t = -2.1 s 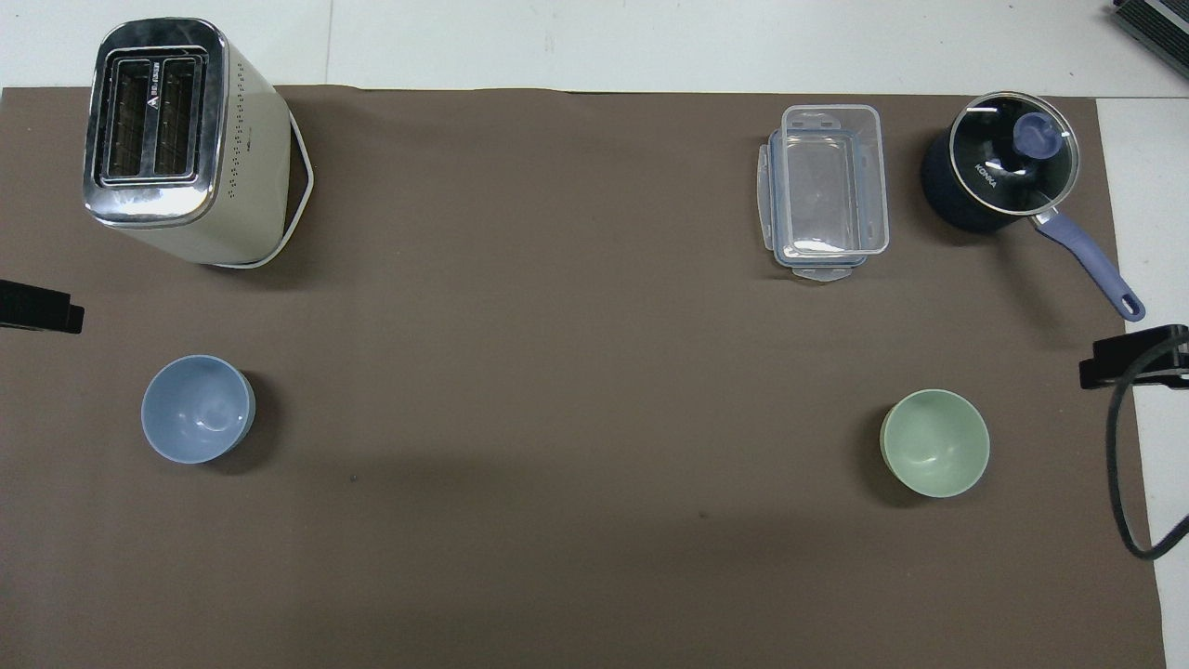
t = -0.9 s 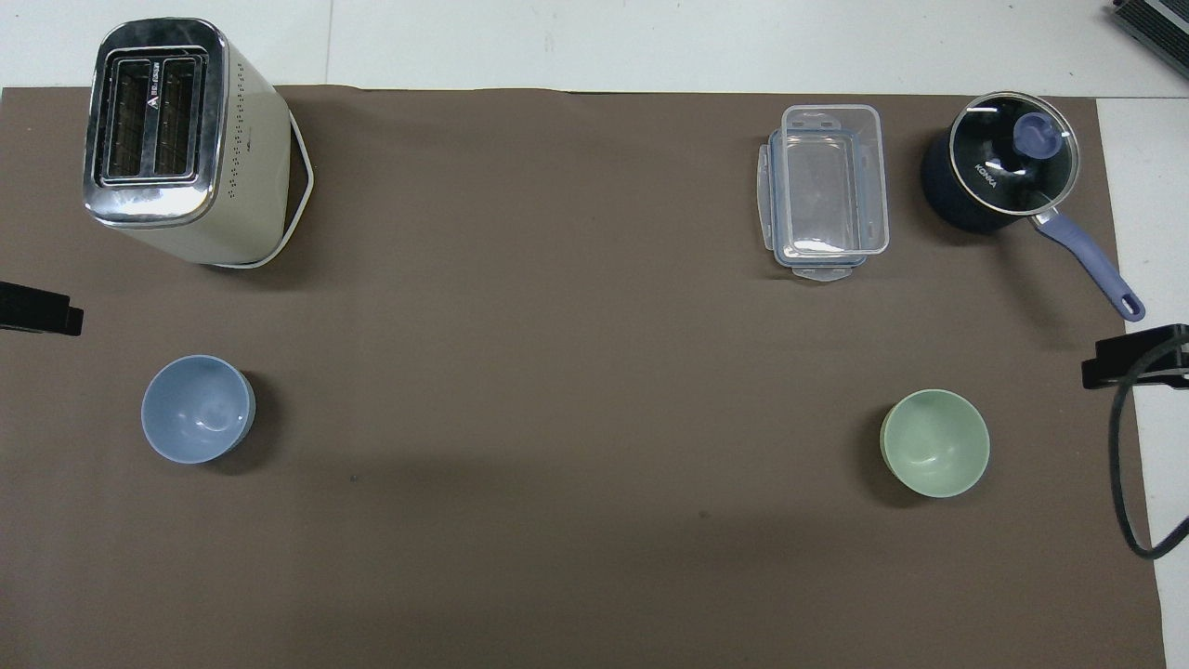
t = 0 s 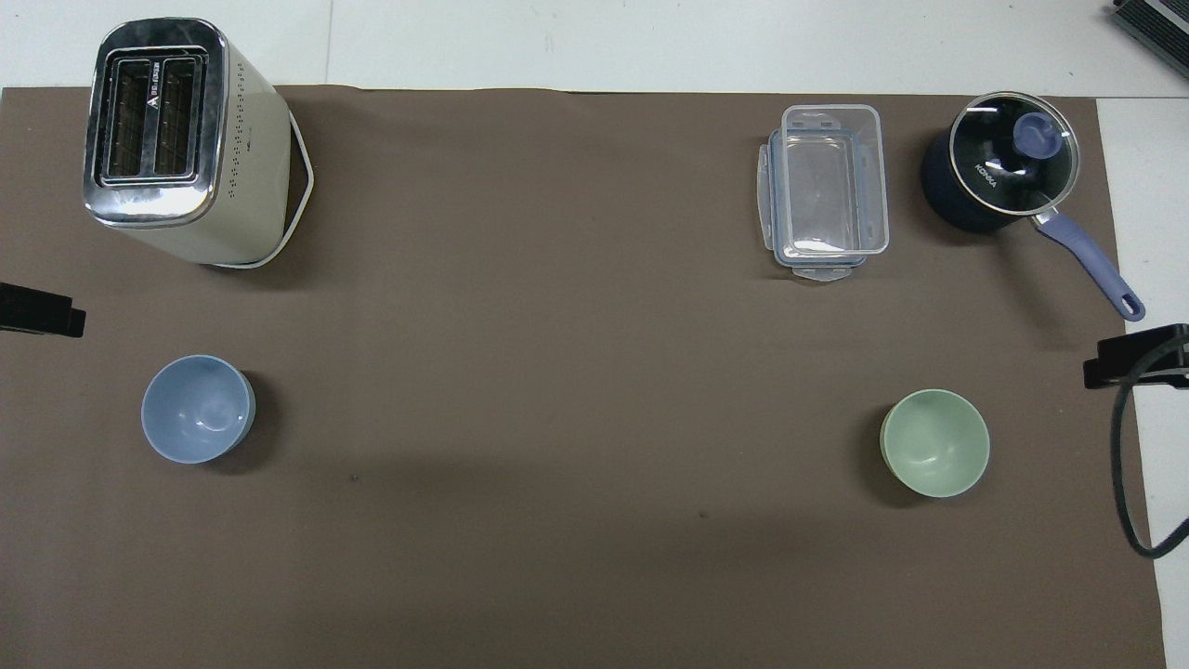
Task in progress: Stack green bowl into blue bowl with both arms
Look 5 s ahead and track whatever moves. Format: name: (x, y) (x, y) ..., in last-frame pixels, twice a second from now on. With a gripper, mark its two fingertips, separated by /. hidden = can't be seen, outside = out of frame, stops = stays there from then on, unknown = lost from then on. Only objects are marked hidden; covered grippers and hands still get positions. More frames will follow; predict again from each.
blue bowl: (197, 409) (197, 409) (197, 409) (197, 409) (197, 409) (197, 409) (198, 413) (200, 420) (201, 425) (228, 421) (464, 439)
robot's left gripper: (73, 321)/outside (77, 321)/outside (76, 323)/outside (38, 344)/outside (98, 374)/(28, 365) (155, 410)/(96, 403) (172, 411)/(121, 407) (177, 419)/(159, 418) (170, 418)/(167, 417) (268, 411)/(265, 411) (467, 443)/(464, 444)

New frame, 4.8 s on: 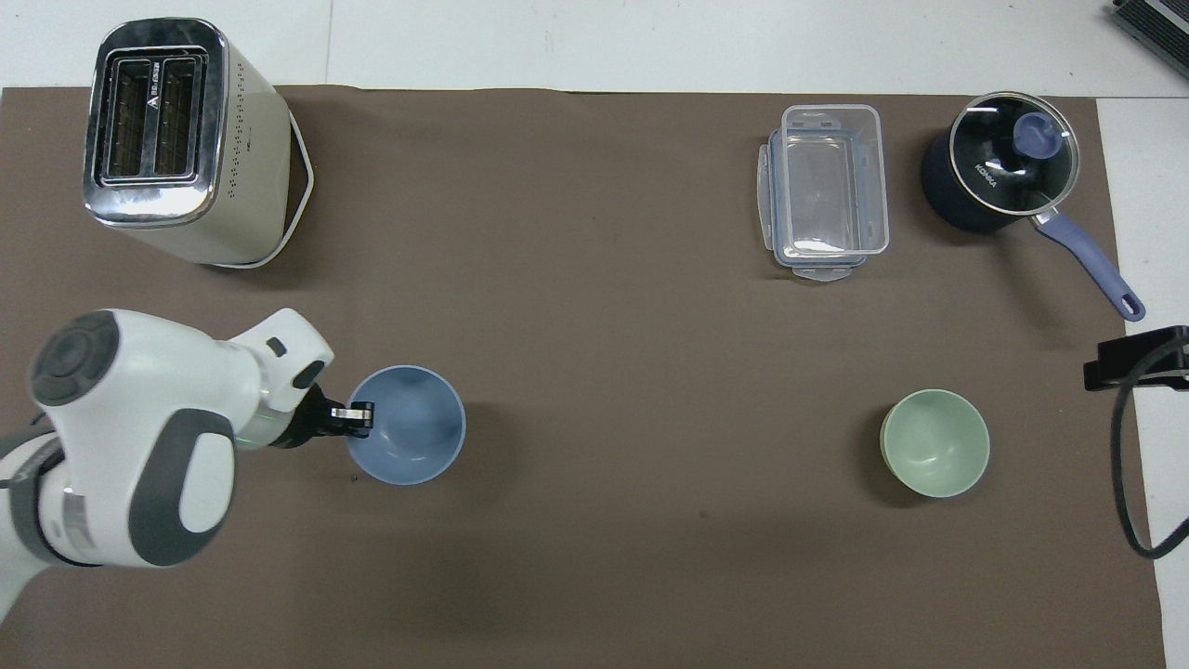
blue bowl: (405, 424) (522, 453) (563, 459) stops
robot's left gripper: (382, 426)/(378, 426) (507, 461)/(504, 461) (523, 460)/(520, 460) (537, 448)/(516, 450) (520, 417)/(451, 415) (357, 354)/(274, 344) (184, 288)/(85, 282) (94, 283)/outside (103, 302)/outside stops
robot's right gripper: outside/(1095, 377) outside/(1095, 377) outside/(1096, 377) outside/(1097, 377) (1173, 391)/(1065, 386) (1076, 392)/(991, 402) (1037, 416)/(969, 431) (1015, 429)/(952, 445) (992, 436)/(963, 443) (983, 425)/(980, 426) (1005, 401)/(1002, 402)

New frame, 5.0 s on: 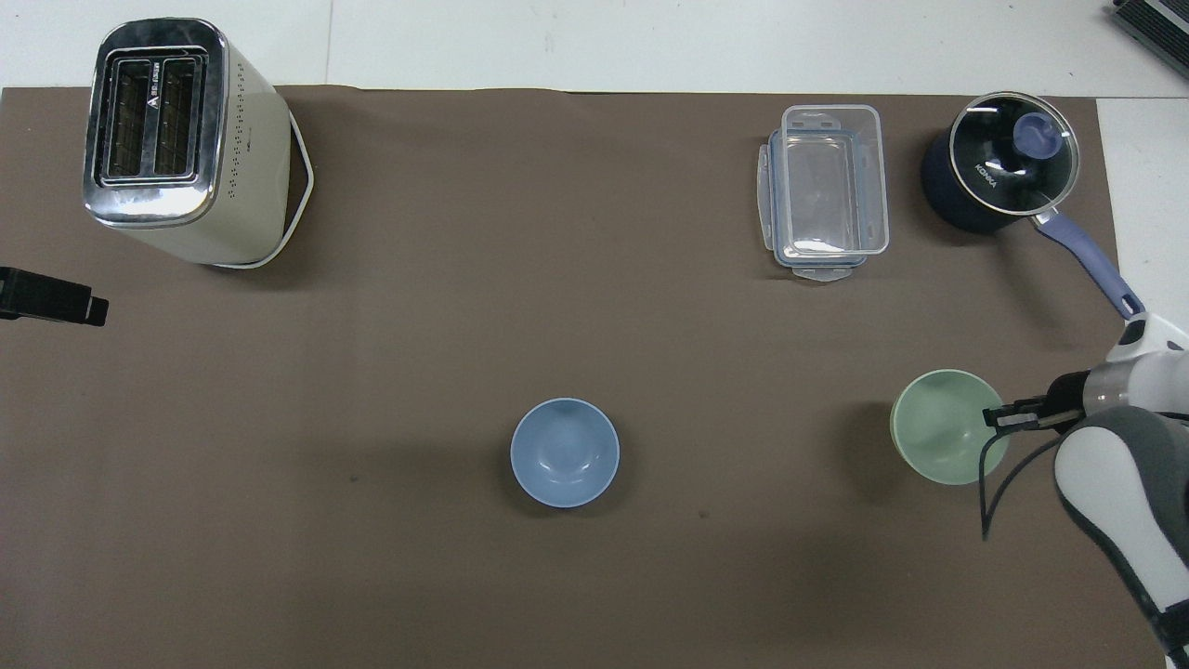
green bowl: (949, 426) (873, 412) (761, 403) (652, 416) (587, 435) (557, 447) stops
robot's right gripper: (1007, 402)/(1004, 403) (892, 400)/(888, 401) (724, 408)/(721, 408) (669, 429)/(665, 429) (610, 445)/(606, 445) (614, 450)/(610, 450) stops

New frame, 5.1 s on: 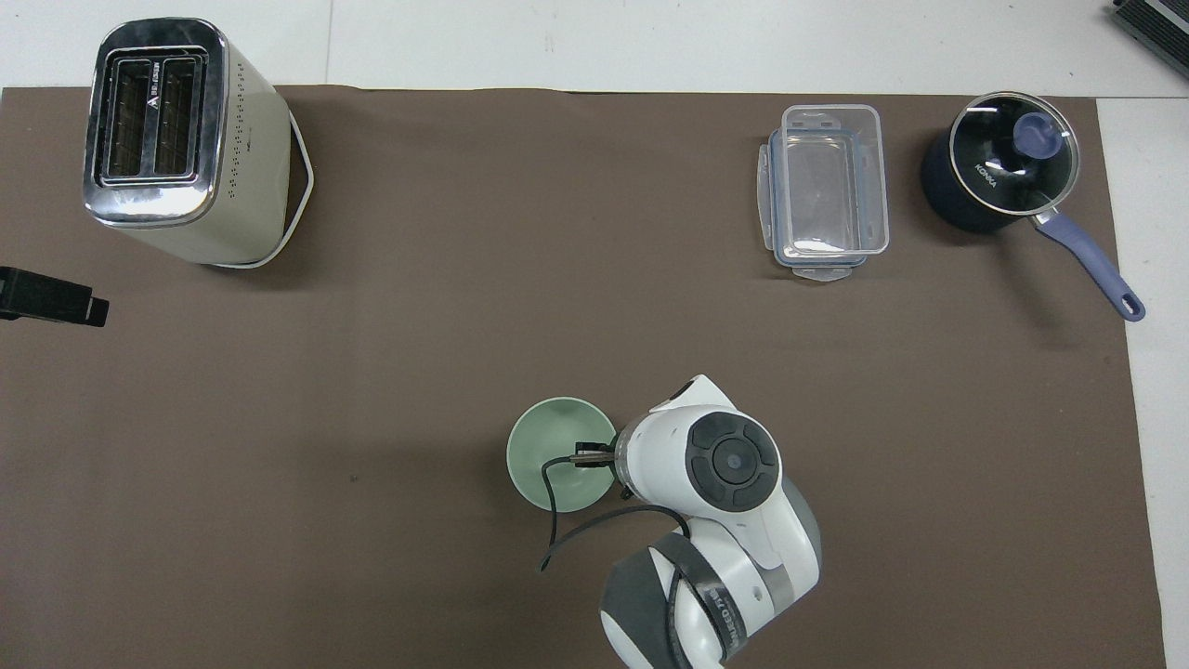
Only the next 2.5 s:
robot's right gripper: (620, 455)/(614, 455) (631, 450)/(602, 450) (711, 405)/(640, 400) (793, 363)/(710, 356) (912, 339)/(814, 319) (1073, 334)/(965, 294)

